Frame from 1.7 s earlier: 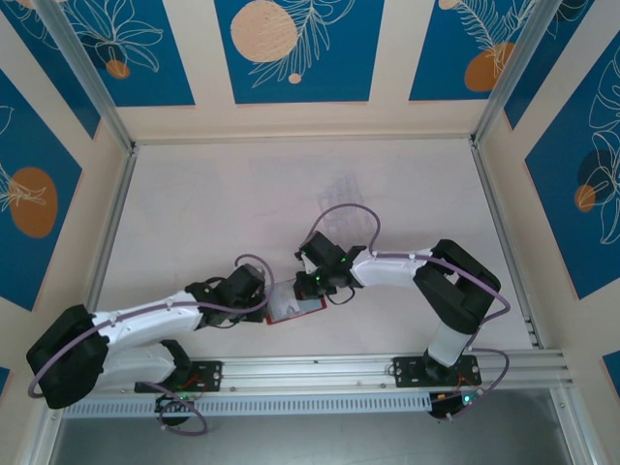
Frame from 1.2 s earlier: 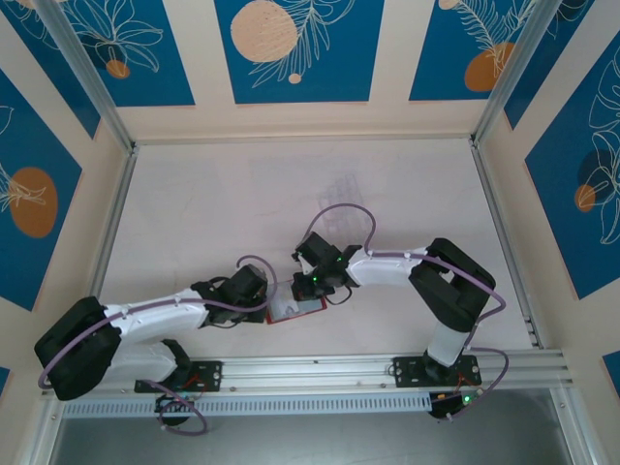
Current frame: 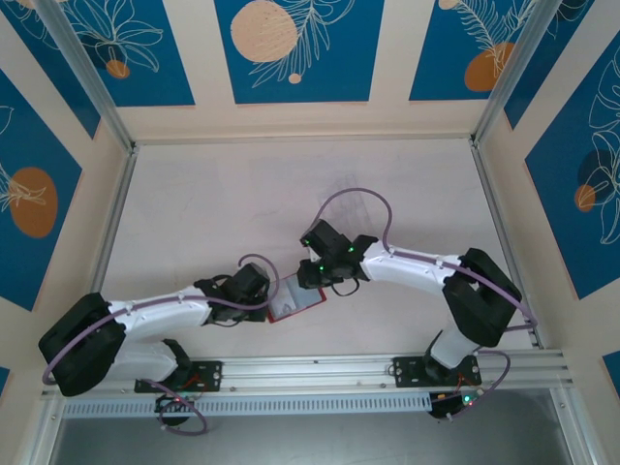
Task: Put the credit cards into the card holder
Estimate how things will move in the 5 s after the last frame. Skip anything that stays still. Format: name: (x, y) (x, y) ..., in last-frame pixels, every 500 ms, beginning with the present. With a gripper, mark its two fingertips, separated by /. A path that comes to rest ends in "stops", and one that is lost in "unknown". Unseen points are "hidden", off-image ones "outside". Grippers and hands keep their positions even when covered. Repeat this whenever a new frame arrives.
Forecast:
robot's left gripper: (260, 309)/(263, 309) (260, 309)/(263, 309) (260, 309)/(263, 309) (260, 309)/(263, 309) (262, 308)/(265, 309) (263, 309)/(266, 309) (263, 309)/(266, 309) (259, 302)/(264, 302) (237, 295)/(244, 294) (253, 278)/(260, 278) (268, 284)/(273, 284)
robot's right gripper: (302, 281)/(306, 281) (311, 283)/(321, 279) (315, 283)/(327, 278) (325, 280)/(326, 279) (333, 269)/(334, 269) (326, 270)/(327, 270) (287, 274)/(288, 274) (270, 291)/(271, 291) (258, 285)/(271, 284) (290, 285)/(291, 285) (286, 301)/(287, 301)

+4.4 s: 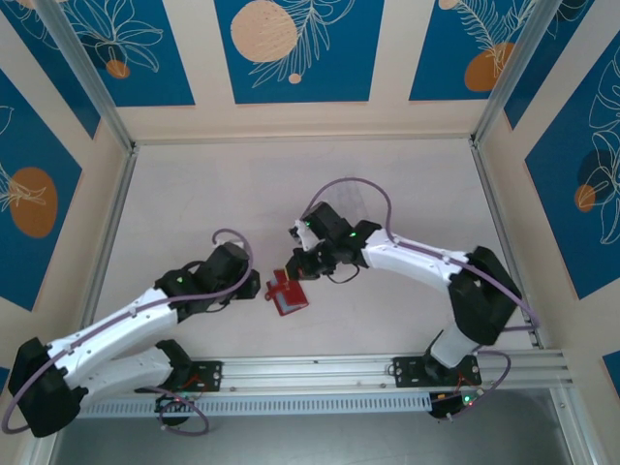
red card holder: (288, 293) (286, 293) (284, 292) (285, 291) (287, 289) (290, 286) (296, 285) (306, 289) (310, 293) (304, 295) (301, 297)
robot's left gripper: (247, 280)/(255, 279) (269, 281)/(273, 281) (262, 298)/(266, 298) (262, 300)/(266, 299) (263, 300)/(267, 299) (269, 295)/(273, 294) (253, 300)/(262, 299) (234, 301)/(243, 300) (212, 297)/(222, 295) (251, 279)/(258, 279) (289, 280)/(293, 280)
robot's right gripper: (288, 277)/(288, 277) (286, 301)/(287, 301) (285, 300)/(289, 300) (290, 278)/(302, 277) (284, 289)/(294, 290) (278, 285)/(285, 287) (306, 277)/(311, 277) (342, 278)/(347, 276) (298, 296)/(311, 289) (317, 273)/(332, 270) (322, 278)/(332, 277)

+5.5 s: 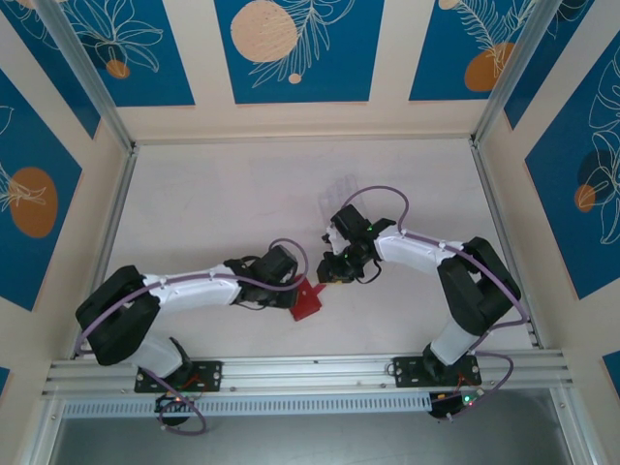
robot's left gripper: (289, 299)/(293, 299) (291, 299)/(294, 299) (291, 299)/(294, 299) (291, 299)/(294, 299) (291, 299)/(294, 299) (289, 299)/(293, 299) (279, 296)/(283, 297) (260, 287)/(269, 286) (222, 267)/(253, 265) (181, 245)/(220, 241) (173, 232)/(209, 231)
robot's right gripper: (321, 281)/(327, 281) (322, 284)/(326, 284) (321, 284)/(325, 284) (321, 284)/(322, 284) (309, 291)/(310, 291) (304, 294)/(304, 294) (302, 296)/(303, 296) (296, 284)/(303, 283) (302, 230)/(333, 227) (386, 206)/(421, 214) (391, 220)/(426, 221)

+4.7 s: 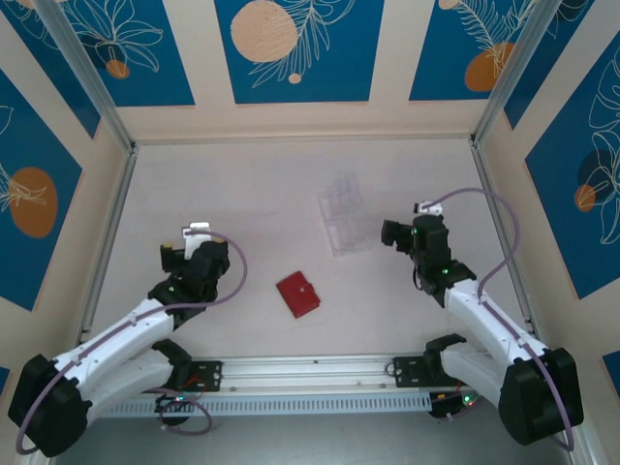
robot's left gripper: (173, 244)/(211, 241) (173, 232)/(206, 232) (174, 223)/(210, 222) (171, 226)/(206, 224) (176, 220)/(210, 219) (177, 221)/(211, 220) (186, 219)/(220, 222) stops
robot's right gripper: (392, 223)/(427, 227) (388, 220)/(422, 220) (394, 215)/(427, 214) (389, 217)/(420, 214) stops

